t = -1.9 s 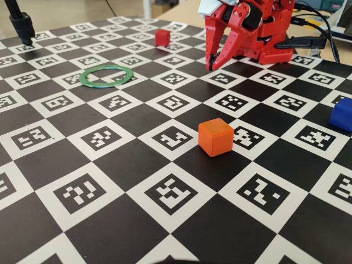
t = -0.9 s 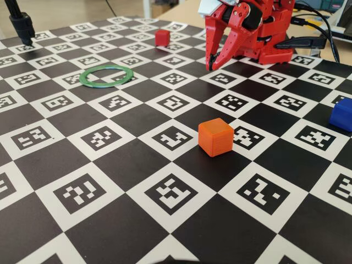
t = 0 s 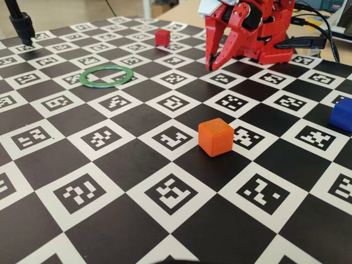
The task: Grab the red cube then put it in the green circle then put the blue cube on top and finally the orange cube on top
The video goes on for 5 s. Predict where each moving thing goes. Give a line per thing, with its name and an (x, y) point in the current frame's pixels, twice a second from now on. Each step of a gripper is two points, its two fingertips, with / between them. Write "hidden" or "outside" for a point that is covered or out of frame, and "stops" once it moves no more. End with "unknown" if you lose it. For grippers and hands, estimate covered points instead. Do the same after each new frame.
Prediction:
red robot gripper: (215, 69)/(209, 70) (215, 69)/(209, 70) (218, 71)/(212, 71) (221, 67)/(216, 68) outside outside outside (141, 5)/(167, 0) (143, 15)/(169, 10) (147, 30)/(172, 26) (148, 38)/(172, 34)

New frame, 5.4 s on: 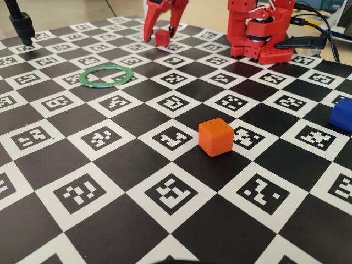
red cube: (162, 38) (162, 38) (162, 38) (162, 38) (162, 38) (162, 38) (162, 38) (162, 38) (162, 38) (163, 38) (161, 29)
red robot gripper: (147, 41)/(171, 37) (145, 42)/(168, 38) (145, 42)/(167, 38) (149, 44)/(167, 38) (156, 46)/(170, 38) (158, 47)/(171, 39) (158, 47)/(169, 39) (157, 48)/(167, 40) (157, 49)/(166, 40) (158, 48)/(166, 40) (157, 37)/(165, 30)

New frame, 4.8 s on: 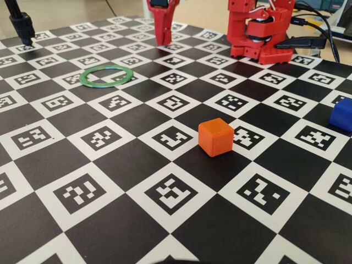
red cube: (164, 37) (158, 16) hidden hidden hidden (111, 20) (103, 33) (103, 43) (105, 52) (108, 61) (107, 61)
red robot gripper: (160, 45)/(167, 38) (153, 24)/(162, 18) outside outside outside (98, 30)/(119, 24) (90, 43)/(113, 37) (91, 53)/(113, 47) (93, 62)/(114, 55) (96, 70)/(116, 64) (96, 71)/(116, 65)

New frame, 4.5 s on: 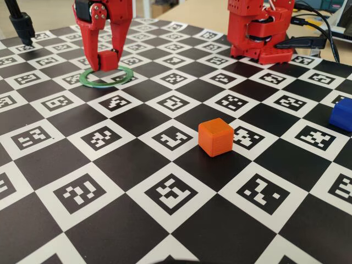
red cube: (108, 61) (107, 61) (107, 62) (107, 63) (107, 63) (106, 64) (108, 66) stops
red robot gripper: (96, 70)/(116, 64) (96, 71)/(116, 65) (95, 72)/(115, 65) (95, 73)/(115, 66) (95, 73)/(115, 66) (93, 74)/(114, 67) (95, 75)/(116, 69) (96, 76)/(116, 69) (97, 76)/(117, 70) (86, 79)/(117, 70) (87, 75)/(119, 67)

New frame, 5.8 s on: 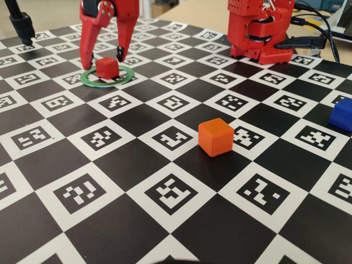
red robot gripper: (87, 69)/(121, 62) (80, 23)/(121, 22) outside outside outside (334, 19)/(342, 10) outside outside (349, 116)/(351, 95) (342, 131)/(351, 108) (338, 133)/(351, 111)

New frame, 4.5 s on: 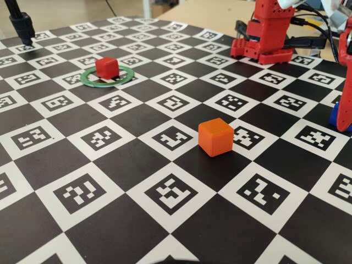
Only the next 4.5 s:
blue cube: (345, 114) (345, 114) (345, 114) (345, 114) (346, 114) (342, 111) (311, 70) (241, 43) (190, 27) (140, 11)
red robot gripper: (342, 131)/(351, 108) (338, 133)/(351, 111) (333, 131)/(350, 111) (336, 131)/(351, 111) (342, 128)/(350, 111) (338, 124)/(347, 108) (304, 86)/(318, 70) (235, 60)/(247, 45) (182, 40)/(198, 30) (128, 21)/(149, 15)

